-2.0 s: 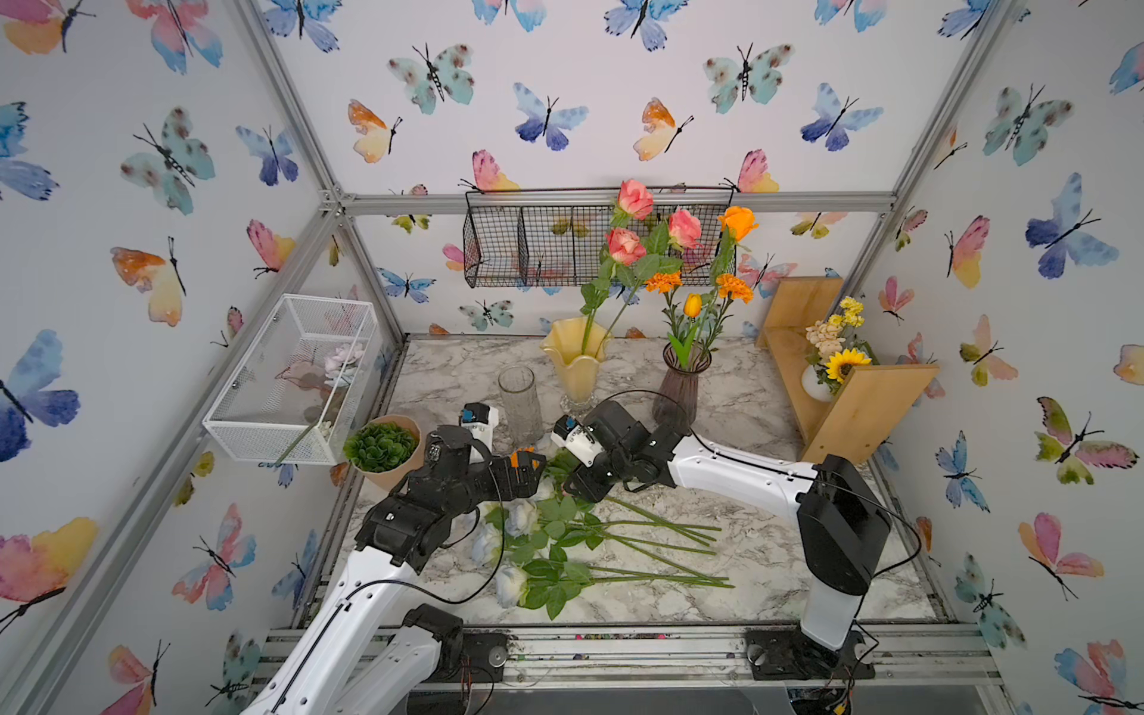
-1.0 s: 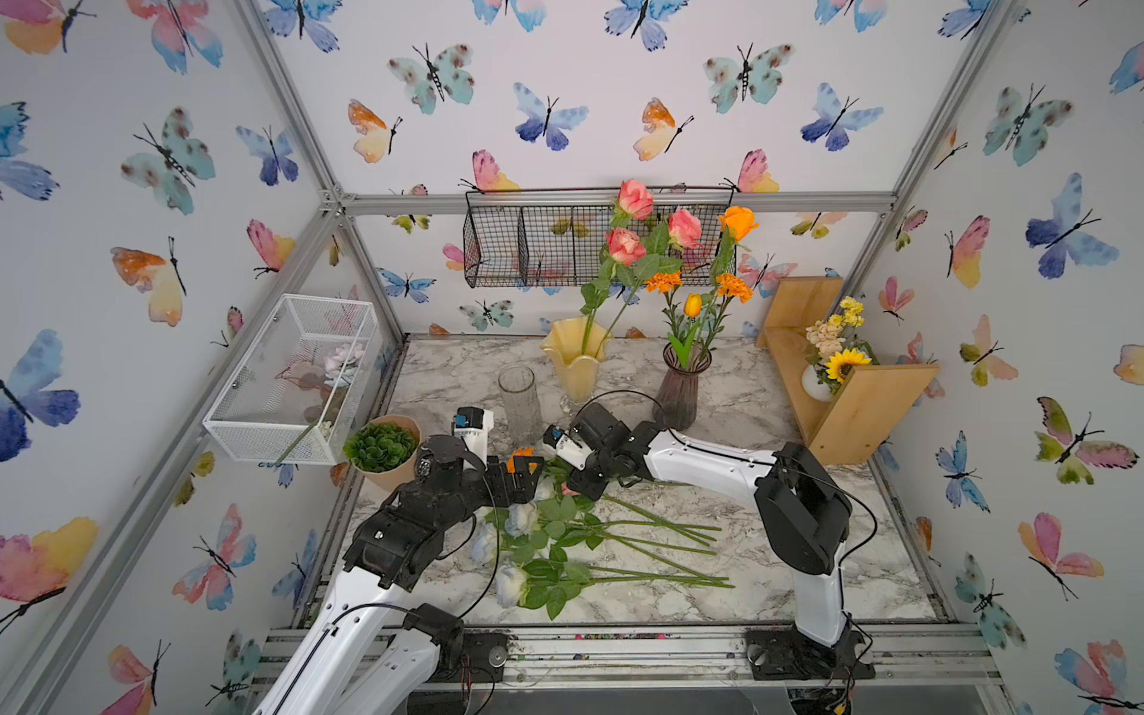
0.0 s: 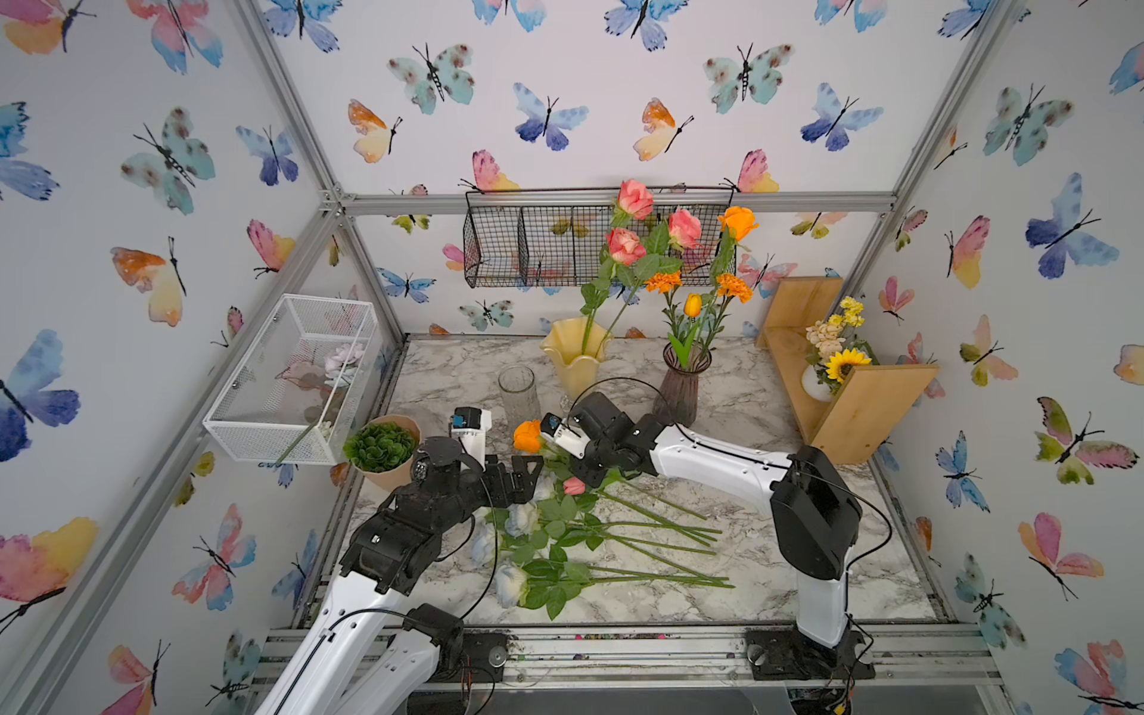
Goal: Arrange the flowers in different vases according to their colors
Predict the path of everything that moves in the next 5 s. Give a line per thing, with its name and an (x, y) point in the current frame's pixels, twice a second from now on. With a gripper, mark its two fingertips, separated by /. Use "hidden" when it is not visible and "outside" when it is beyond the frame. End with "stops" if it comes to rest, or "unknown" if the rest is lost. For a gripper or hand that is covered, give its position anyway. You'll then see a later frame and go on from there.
orange rose: (588, 461) (599, 438) (667, 320) (721, 247) (722, 263) (711, 300) (710, 320) stops
robot's right gripper: (570, 457)/(571, 456) (587, 428)/(588, 427) (668, 314)/(670, 313) (717, 239)/(719, 239) (723, 243)/(724, 243) (703, 297)/(704, 297) (689, 305)/(719, 306) (682, 340)/(707, 339) (646, 449)/(666, 443) (625, 487)/(637, 464) (617, 490)/(624, 466)

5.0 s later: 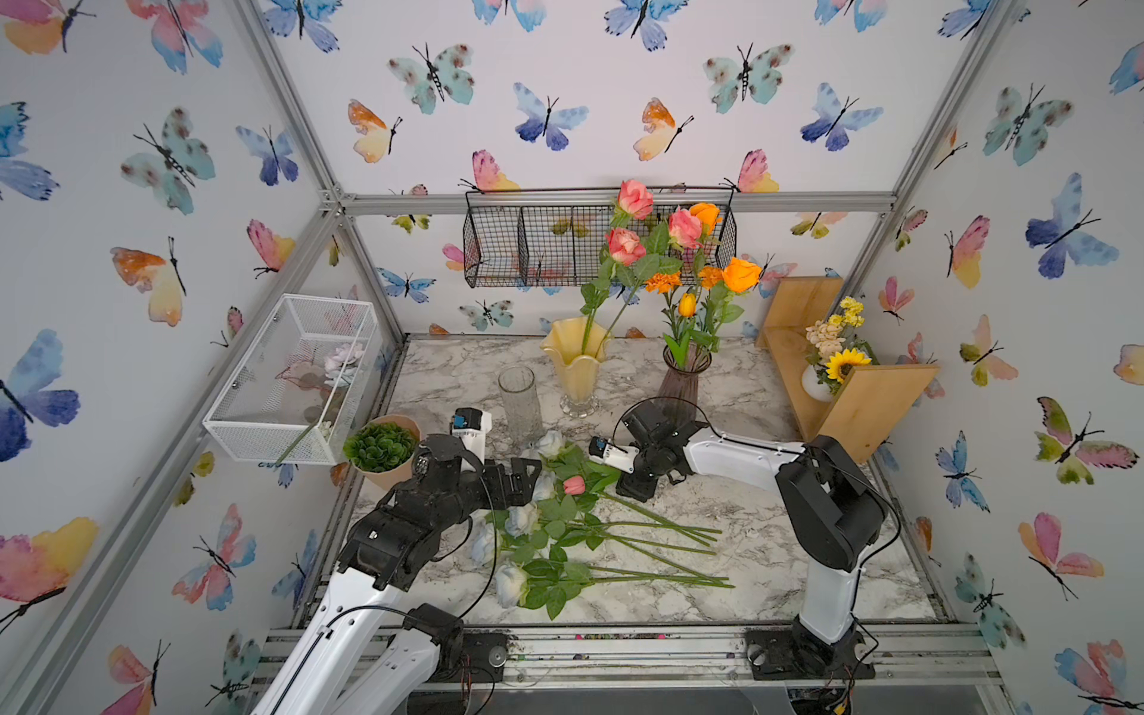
pink tulip: (622, 474) (622, 475) (627, 465) (630, 438) (625, 379) (602, 282) (585, 266) (573, 300) (561, 327) stops
robot's right gripper: (617, 490)/(624, 466) (613, 481)/(619, 466) (620, 472)/(621, 470) (623, 438)/(624, 437) (619, 362)/(620, 361) (604, 234)/(606, 234) (575, 250)/(577, 250) (554, 288)/(579, 279) (557, 288)/(586, 277) (608, 385)/(630, 371) (619, 472)/(633, 460)

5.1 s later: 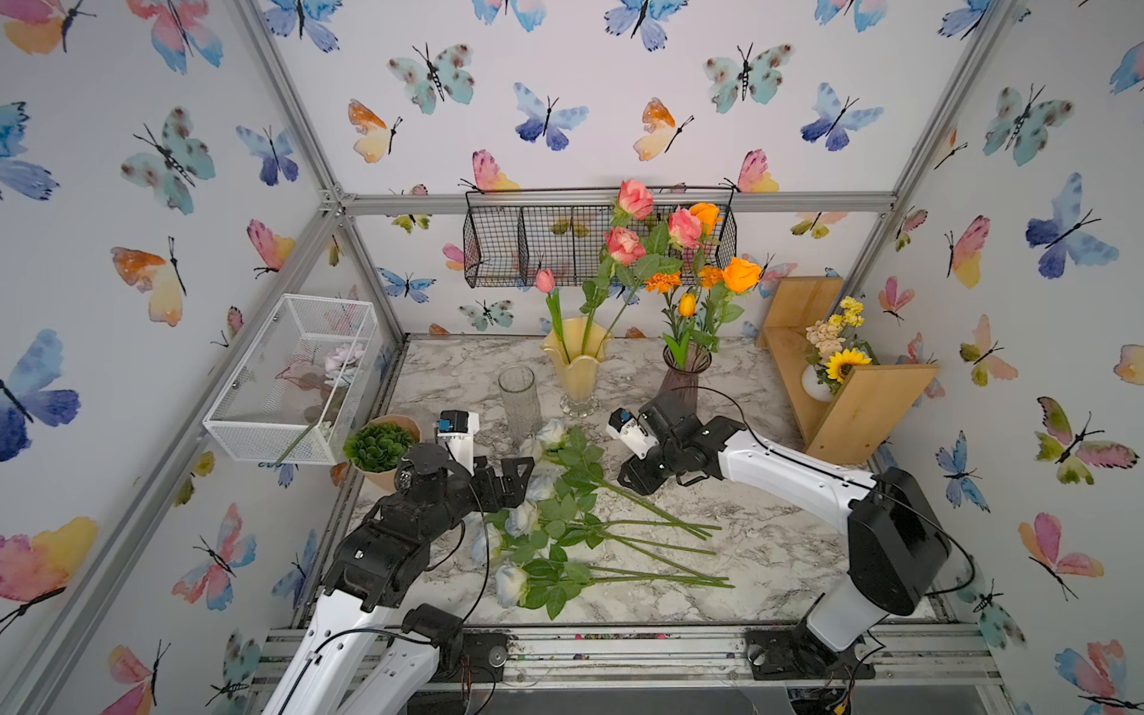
bluish white rose: (599, 474) (599, 474) (599, 474) (599, 474) (599, 474) (598, 468) (596, 453) (588, 429) (583, 391) (592, 391) (559, 357)
robot's left gripper: (486, 460)/(532, 461) (486, 460)/(532, 460) (483, 460)/(529, 458) (481, 459)/(528, 457) (482, 460)/(528, 457) (479, 459)/(526, 455) (484, 460)/(529, 456) (524, 453)/(560, 446) (570, 446)/(601, 438) (592, 401)/(608, 396) (601, 391)/(603, 391)
robot's right gripper: (618, 481)/(631, 470) (620, 497)/(629, 486) (622, 490)/(624, 487) (621, 482)/(624, 478) (619, 489)/(623, 483) (621, 496)/(622, 494) (622, 484)/(622, 482) (619, 458)/(620, 457) (617, 440)/(618, 438) (620, 446)/(621, 445) (616, 458)/(628, 438)

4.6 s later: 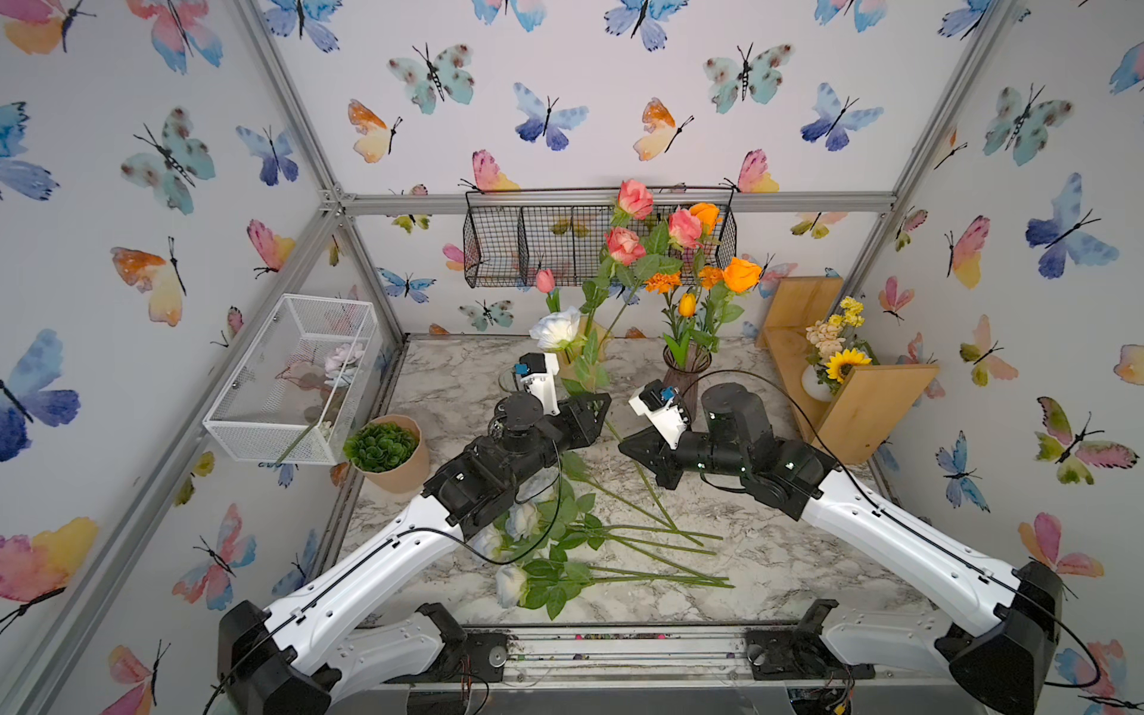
bluish white rose: (594, 391) (546, 344) (499, 297) (452, 250) (463, 270) (475, 290) (473, 318) (463, 350) (467, 372) stops
robot's left gripper: (596, 399)/(608, 396) (596, 387)/(598, 387) (523, 333)/(527, 332) (461, 270)/(466, 269) (471, 260)/(475, 259) (482, 293)/(485, 292) (484, 310)/(513, 302) (465, 310)/(519, 293) (435, 338)/(487, 309) (555, 429)/(596, 403) (566, 475)/(591, 443)
robot's right gripper: (620, 447)/(621, 446) (612, 464)/(635, 431) (654, 449)/(688, 429) (683, 472)/(713, 454) (683, 475)/(713, 457) (681, 476)/(712, 458) (677, 478)/(708, 461) (675, 477)/(705, 461) (679, 464)/(710, 458) (683, 464)/(716, 466) (703, 453)/(736, 466)

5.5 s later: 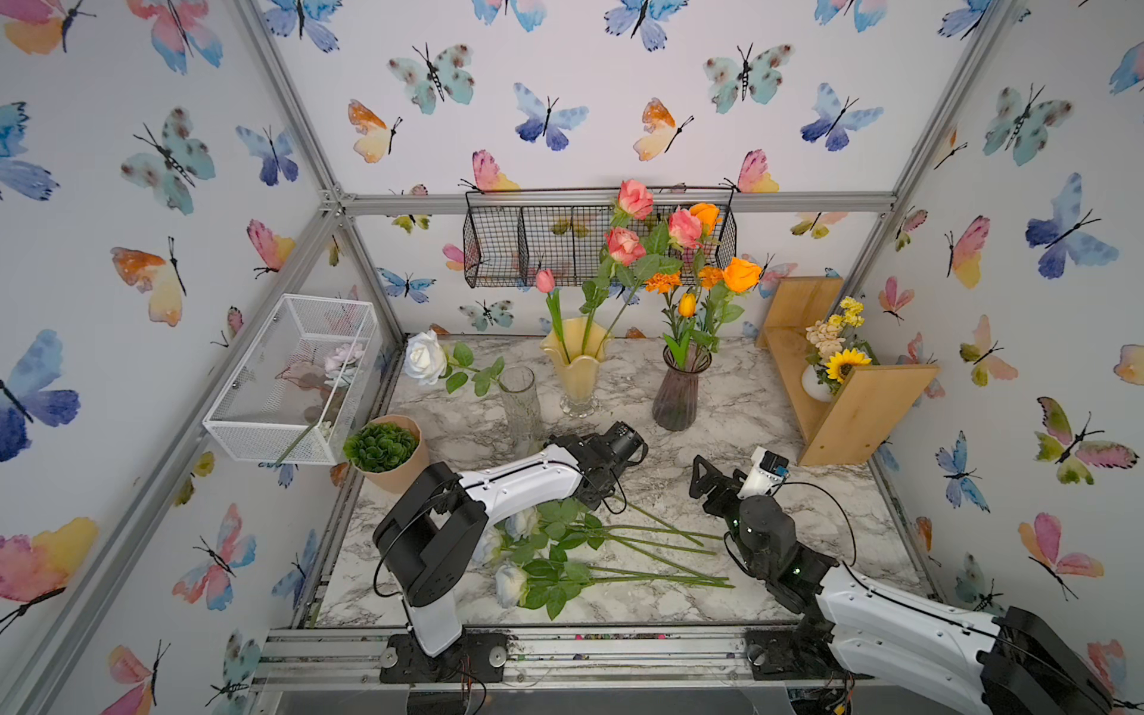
cream white rose: (584, 481) (584, 481) (584, 481) (584, 481) (584, 481) (594, 457) (610, 416) (621, 354) (579, 279) (489, 237) (451, 224)
robot's left gripper: (591, 491)/(608, 466) (585, 494)/(599, 471) (592, 487)/(602, 471) (594, 489)/(603, 477) (598, 487)/(599, 484) (604, 466)/(606, 463) (627, 425)/(629, 422) (630, 379)/(632, 377) (595, 326)/(599, 325) (472, 285)/(476, 283) (462, 280)/(466, 278)

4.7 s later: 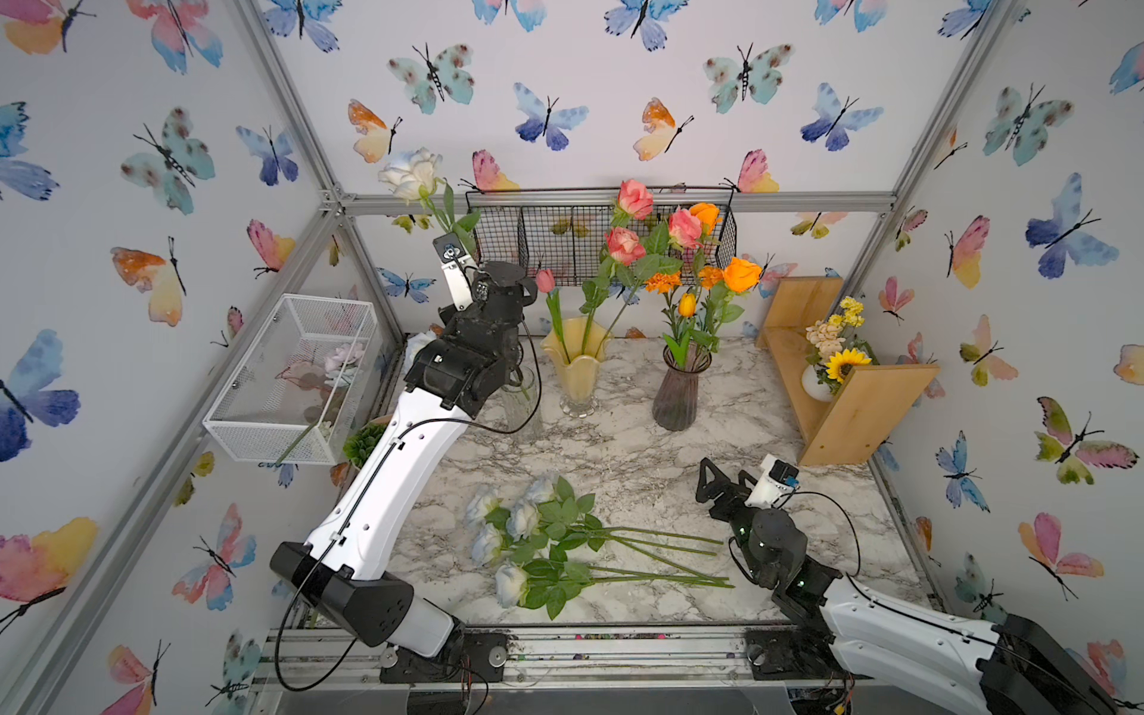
cream white rose: (454, 232) (449, 218) (464, 247) (469, 289) (480, 324) stops
robot's left gripper: (467, 288)/(471, 286) (457, 272)/(460, 270) (470, 286)/(474, 285) (478, 315)/(481, 314) (468, 332)/(493, 318) (464, 335)/(487, 315) (517, 373)/(539, 356) (487, 442)/(510, 423) (425, 477)/(472, 456) (395, 497)/(446, 481) (405, 494)/(456, 476)
robot's right gripper: (710, 461)/(742, 473) (705, 460)/(739, 472) (703, 459)/(737, 471) (703, 459)/(737, 471) (704, 459)/(738, 471) (705, 458)/(738, 469) (696, 459)/(729, 469) (617, 456)/(646, 446) (600, 571)/(611, 552) (608, 586)/(612, 569) (605, 574)/(606, 572)

